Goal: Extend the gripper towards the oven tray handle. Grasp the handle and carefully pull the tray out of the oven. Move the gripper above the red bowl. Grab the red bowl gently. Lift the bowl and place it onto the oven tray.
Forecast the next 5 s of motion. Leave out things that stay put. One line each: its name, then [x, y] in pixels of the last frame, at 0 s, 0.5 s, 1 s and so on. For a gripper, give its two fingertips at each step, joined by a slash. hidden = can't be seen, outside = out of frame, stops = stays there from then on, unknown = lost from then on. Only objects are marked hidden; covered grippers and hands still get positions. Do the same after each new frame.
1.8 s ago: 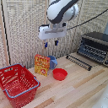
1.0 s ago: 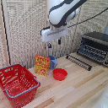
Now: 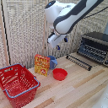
gripper: [66, 42]/[60, 48] [69, 45]/[64, 52] [77, 44]/[73, 52] [85, 45]/[81, 53] [89, 45]/[84, 52] [92, 45]/[87, 51] [94, 46]/[89, 52] [95, 48]/[90, 54] [95, 49]/[91, 53] [94, 50]/[94, 50] [94, 50]/[93, 50]

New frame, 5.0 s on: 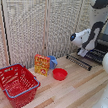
dark oven tray: [98, 48] [95, 49] [93, 50] stops
gripper: [94, 50]/[93, 50] [89, 51]/[89, 52] [87, 53]/[86, 53] [86, 53]/[86, 53] [85, 46]/[82, 50] [85, 40]/[80, 47] [83, 42]/[78, 49] [82, 45]/[75, 50] [77, 48]/[69, 52] [72, 54]/[63, 57] [66, 61]/[57, 64]

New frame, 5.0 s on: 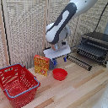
red bowl: [60, 74] [60, 74] [60, 74] [60, 74] [60, 74] [60, 74] [61, 75] [62, 74] [64, 68] [66, 60] [68, 52]
yellow and orange cereal box: [42, 65] [41, 66] [39, 72] [37, 77] stops
gripper: [66, 61]/[57, 64] [66, 64]/[57, 66] [69, 64]/[59, 66] [74, 66]/[64, 68] [74, 73]/[65, 75] [74, 74]/[65, 76] [72, 75]/[68, 76] [70, 73]/[70, 74] [73, 67]/[73, 67] [75, 59]/[75, 59] [76, 50]/[76, 50]

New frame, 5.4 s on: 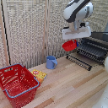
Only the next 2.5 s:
red bowl: [70, 46] [75, 43] [81, 42] [87, 43] [90, 45] [89, 47]
gripper: [78, 45]/[77, 45] [83, 43]/[83, 43] [89, 43]/[89, 42] [95, 44]/[95, 44] [100, 46]/[100, 46] [97, 47]/[97, 47]

